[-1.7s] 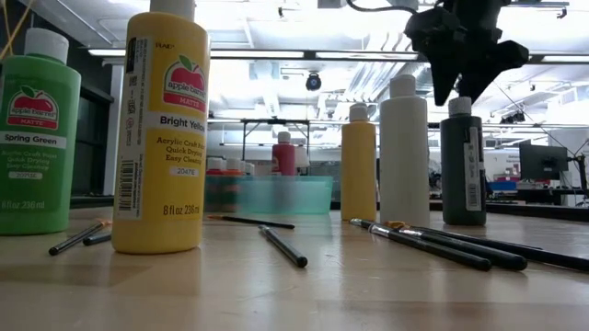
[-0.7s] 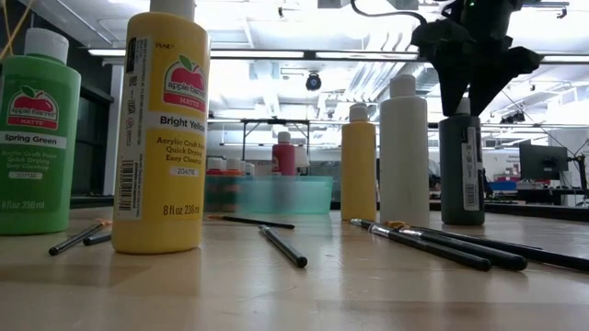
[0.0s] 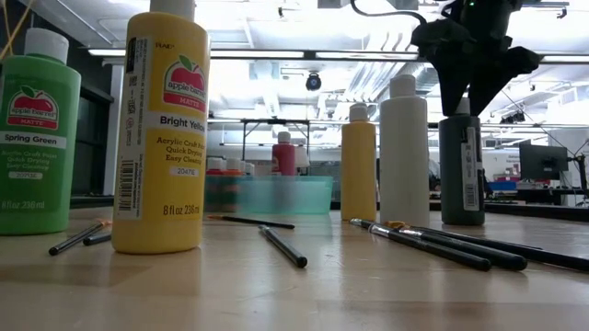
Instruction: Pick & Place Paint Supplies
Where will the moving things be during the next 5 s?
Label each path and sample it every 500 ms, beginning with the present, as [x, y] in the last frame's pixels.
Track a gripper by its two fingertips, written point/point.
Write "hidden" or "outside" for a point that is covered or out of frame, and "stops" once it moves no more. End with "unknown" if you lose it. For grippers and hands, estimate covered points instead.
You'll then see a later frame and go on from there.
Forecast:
black paint bottle: [462, 164] [457, 155] [430, 122] [373, 88] [332, 117] [315, 147] [311, 157] [314, 164] [318, 169] [317, 170] [315, 174]
robot's left gripper: outside outside outside outside [216, 10]/outside [215, 14]/[209, 5] [216, 13]/[209, 5] [216, 13]/[209, 5] [213, 15]/[206, 7] stops
robot's right gripper: [447, 117]/[468, 121] [452, 117]/[462, 120] [424, 66]/[433, 72] [376, 34]/[381, 40] [329, 84]/[331, 85] [319, 121]/[323, 121] [317, 120]/[323, 122] [315, 135]/[321, 137] [319, 139]/[326, 140] [315, 143]/[323, 144] [318, 145]/[325, 146]

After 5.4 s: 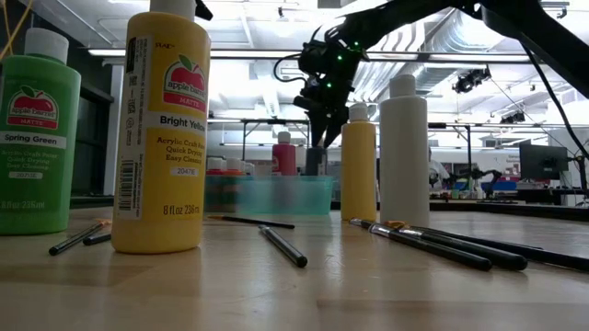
plain yellow paint bottle: [359, 165] [359, 165] [359, 165] [359, 165] [356, 165] [354, 164] [358, 165] [359, 165] [361, 165] [360, 154] [338, 114]
robot's right gripper: [317, 145]/[327, 146] [315, 135]/[330, 138] [355, 96]/[370, 106] [347, 85]/[365, 95] [351, 109]/[370, 116] [351, 105]/[370, 112] [350, 97]/[369, 107] [351, 116]/[372, 124] [356, 117]/[369, 122] [361, 113]/[370, 117] [342, 66]/[350, 71]

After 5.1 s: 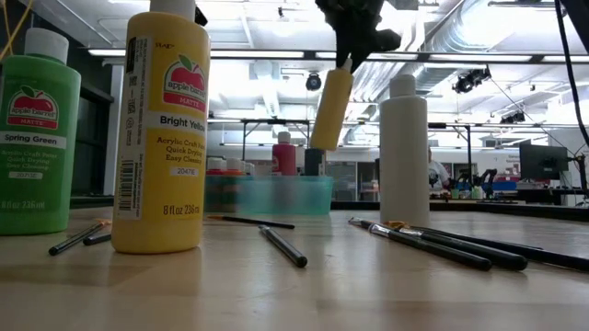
plain yellow paint bottle: [332, 105] [317, 128] [318, 162] [317, 169] [317, 172] stops
robot's right gripper: [341, 69]/[349, 73] [326, 94]/[333, 98] [322, 128]/[329, 131] [324, 137]/[330, 138] [319, 141]/[325, 142] [325, 143]/[331, 144] [331, 142]/[336, 143] [320, 139]/[326, 139] [319, 137]/[328, 138] [332, 109]/[343, 113] [374, 45]/[383, 55]

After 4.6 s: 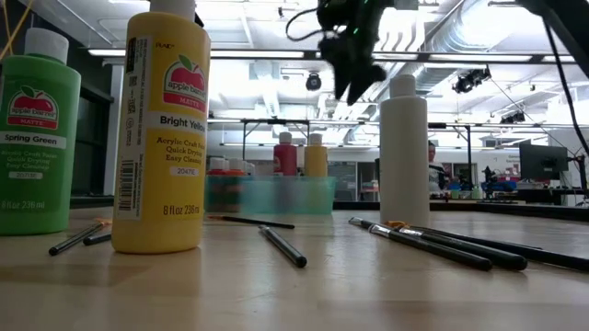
purple paint bottle: hidden hidden hidden hidden hidden hidden hidden hidden [586, 145] [575, 115] [494, 76]
robot's left gripper: [202, 26]/[193, 19] [194, 31]/[185, 24] [188, 23]/[181, 12] stops
robot's right gripper: [340, 98]/[351, 105] [383, 31]/[390, 42] [504, 12]/[519, 29] outside outside outside outside outside outside [581, 46]/[585, 55] [474, 22]/[480, 27]

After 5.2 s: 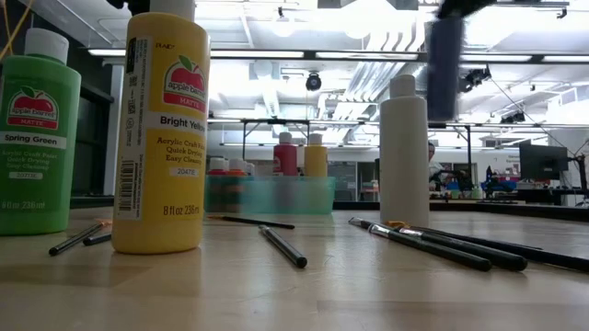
purple paint bottle: [445, 63] [354, 93] [318, 130] [319, 156] [319, 169] stops
robot's left gripper: [187, 23]/[178, 11] [187, 22]/[178, 11] [187, 22]/[177, 12] [187, 22]/[177, 11] [187, 23]/[177, 12] [186, 23]/[176, 13] [184, 26]/[174, 15] [181, 30]/[170, 21] stops
robot's right gripper: [435, 18]/[440, 24] [336, 46]/[342, 51] [314, 94]/[320, 96] [315, 120]/[321, 122] [314, 133]/[321, 134] [314, 135]/[322, 137] [318, 113]/[333, 119] [385, 80]/[394, 90] [421, 64]/[427, 80] [409, 79]/[412, 93] [387, 89]/[394, 102]

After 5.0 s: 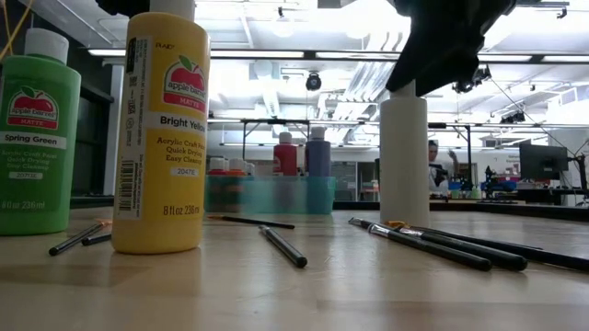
white paint bottle: [404, 155] [402, 155] [360, 119] [322, 85] [283, 83] [274, 121] [278, 134] [284, 137] [291, 148] [291, 155] [291, 163]
black paintbrush: [457, 245] [457, 245] [446, 243] stops
robot's right gripper: [387, 89]/[394, 102] [387, 90]/[391, 98] [365, 74]/[371, 83] [323, 29]/[328, 37] [288, 34]/[294, 41] [275, 81]/[285, 85] [279, 99]/[290, 102] [283, 100]/[293, 102] [287, 104]/[297, 106] [283, 110]/[293, 112] [286, 114]/[297, 116]

